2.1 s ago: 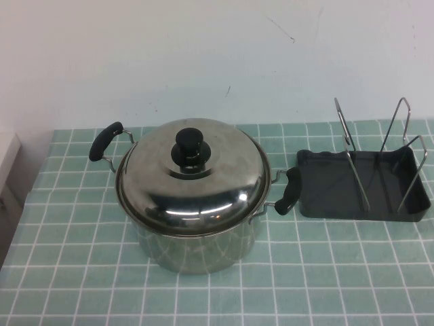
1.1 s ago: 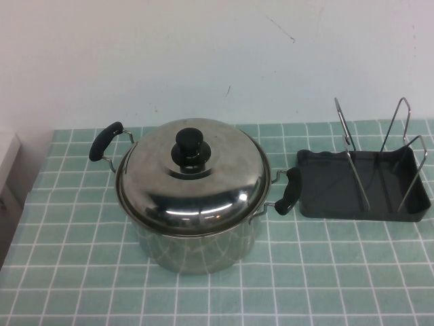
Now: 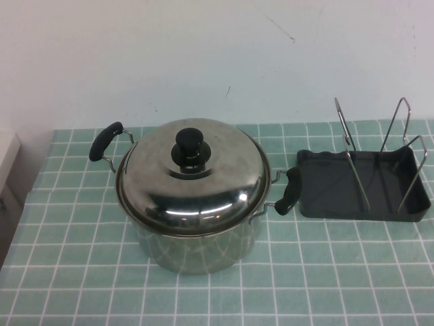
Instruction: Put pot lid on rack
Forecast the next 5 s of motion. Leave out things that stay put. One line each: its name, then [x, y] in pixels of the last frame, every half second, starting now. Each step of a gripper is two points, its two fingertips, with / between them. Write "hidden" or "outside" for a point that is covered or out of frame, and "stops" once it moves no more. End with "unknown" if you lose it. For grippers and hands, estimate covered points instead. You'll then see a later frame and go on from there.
steel pot lid with black knob: [193, 174] [193, 174] [193, 174] [193, 174] [193, 174] [193, 174] [193, 174] [199, 163] [206, 152] [235, 138] [354, 112]
robot's left gripper: outside outside outside outside [100, 92]/[100, 93] [165, 112]/[196, 129] [178, 140]/[203, 153] [188, 138]/[214, 153] [199, 134]/[217, 144] [191, 84]/[209, 90] [309, 36]/[332, 50]

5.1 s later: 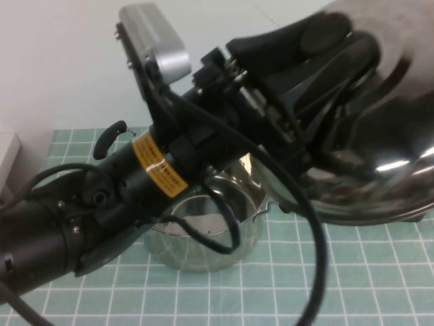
steel pot lid with black knob: [378, 107] [423, 130] [433, 134] [427, 100] [377, 86] [376, 105] [380, 117] [382, 126] [384, 132] stops
robot's left gripper: [333, 15]/[359, 31] outside outside [324, 127]/[331, 135] [274, 194]/[274, 194] [269, 194]/[269, 194] [265, 198]/[266, 198] [249, 172]/[249, 173] [41, 88]/[41, 88] [17, 164]/[17, 164] [34, 273]/[34, 273]
robot's right gripper: outside outside outside outside [371, 69]/[371, 69] [370, 103]/[372, 103] [362, 121]/[373, 118] [409, 73]/outside outside outside outside

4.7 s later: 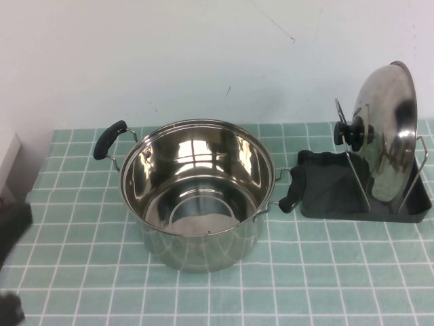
robot's left gripper: [20, 211]/[21, 211] [30, 287]/[30, 287] [29, 287]/[29, 287] outside outside stops

